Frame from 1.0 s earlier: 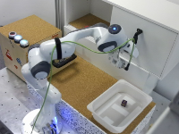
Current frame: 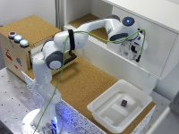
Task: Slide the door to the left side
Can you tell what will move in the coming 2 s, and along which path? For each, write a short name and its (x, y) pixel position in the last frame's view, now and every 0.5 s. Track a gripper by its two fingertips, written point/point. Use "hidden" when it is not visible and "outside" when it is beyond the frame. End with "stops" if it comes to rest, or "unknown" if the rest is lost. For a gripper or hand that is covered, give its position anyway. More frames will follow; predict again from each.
gripper: (140, 49)/(130, 44) (141, 49)/(130, 45) (140, 47)/(129, 43) (139, 47)/(128, 43) (137, 47)/(130, 44)

